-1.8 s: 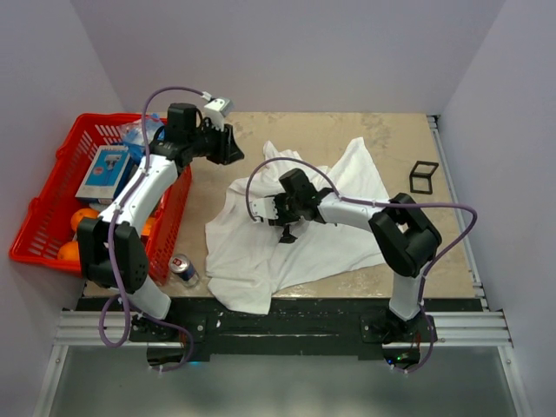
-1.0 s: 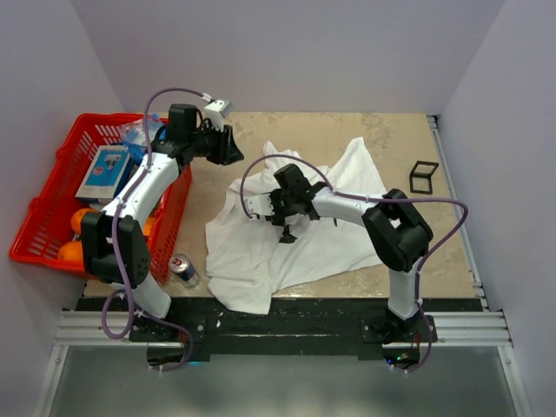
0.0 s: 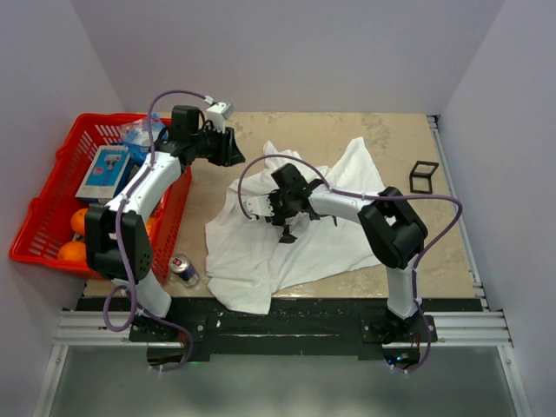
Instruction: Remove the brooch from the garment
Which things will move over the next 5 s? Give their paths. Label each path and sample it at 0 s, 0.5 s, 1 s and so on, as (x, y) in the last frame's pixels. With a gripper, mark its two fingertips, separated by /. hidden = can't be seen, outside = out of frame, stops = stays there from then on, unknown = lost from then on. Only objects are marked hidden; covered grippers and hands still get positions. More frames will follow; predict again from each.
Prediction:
robot's right gripper: (279, 213)/(276, 204) (277, 208)/(275, 199) (276, 200)/(276, 198) (273, 190)/(273, 190) (282, 189)/(282, 186) (284, 197)/(284, 195) (276, 202)/(275, 196) (277, 206)/(276, 197) (273, 202)/(272, 196) (273, 195)/(273, 192) (271, 190)/(271, 187)

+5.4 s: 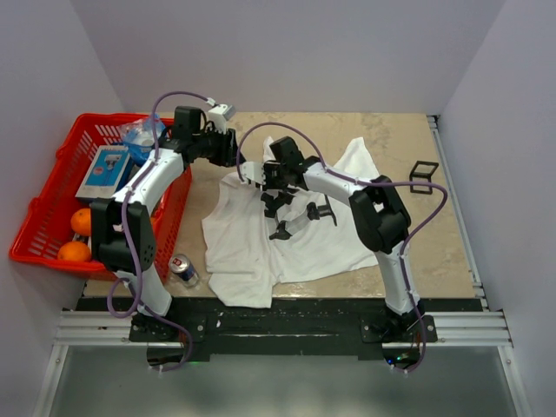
small orange-gold brooch: hidden hidden hidden hidden (270, 183) (274, 192) (273, 187) (277, 184) (284, 181) (292, 179) hidden
robot's left gripper: (238, 158)/(245, 161) (238, 159)/(245, 161) (238, 159)/(245, 161) (238, 152)/(245, 154) (235, 138)/(242, 143) (241, 155)/(246, 161) (245, 159)/(250, 165) (248, 171)/(253, 177) (252, 172)/(257, 178) (258, 171)/(262, 177) (261, 166)/(265, 172)
robot's right gripper: (268, 184)/(268, 180) (268, 186)/(267, 182) (265, 184)/(265, 183) (262, 180)/(262, 180) (268, 182)/(268, 182) (272, 190)/(272, 190) (274, 195)/(274, 195) (273, 177)/(273, 177) (278, 196)/(278, 196) (294, 180)/(294, 180) (322, 212)/(322, 212)

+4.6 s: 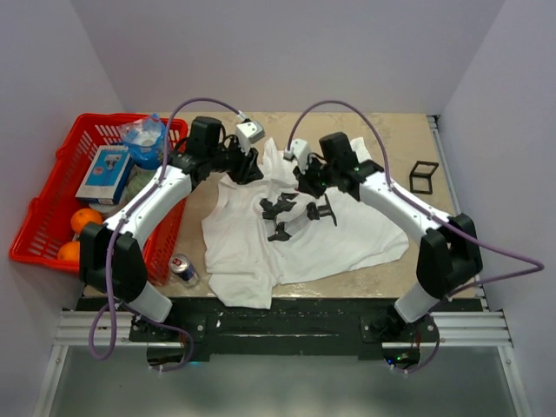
robot's left gripper: (258, 170)/(263, 175) (261, 166)/(266, 172) (263, 165)/(267, 171) (267, 180)/(271, 185) (291, 207)/(291, 207) (287, 220)/(287, 220) (283, 210)/(283, 210) (270, 208)/(270, 208) stops
robot's right gripper: (300, 188)/(300, 188) (322, 214)/(322, 214) (310, 230)/(312, 223) (314, 184)/(321, 176) (319, 217)/(327, 211) (320, 225)/(328, 219) (318, 226)/(327, 218) (318, 226)/(326, 218) stops

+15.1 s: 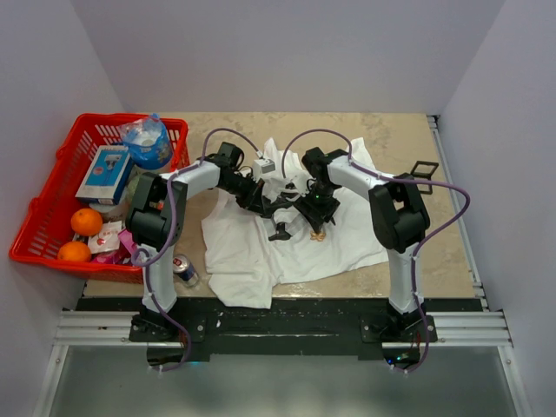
robot's left gripper: (265, 213)/(265, 213) (265, 213)/(265, 213) (265, 211)/(265, 211) (265, 211)/(265, 211) (267, 201)/(267, 201) (263, 196)/(263, 197) (262, 198)/(262, 199) (261, 197)/(261, 198) (258, 191)/(260, 196) (252, 193)/(261, 209) (252, 192)/(261, 208)
robot's right gripper: (316, 232)/(325, 222) (317, 232)/(326, 222) (320, 228)/(329, 218) (318, 217)/(327, 207) (324, 220)/(325, 217) (322, 229)/(323, 224) (320, 232)/(321, 229) (318, 228)/(318, 228) (311, 220)/(313, 214) (322, 234)/(324, 228) (320, 233)/(321, 229)

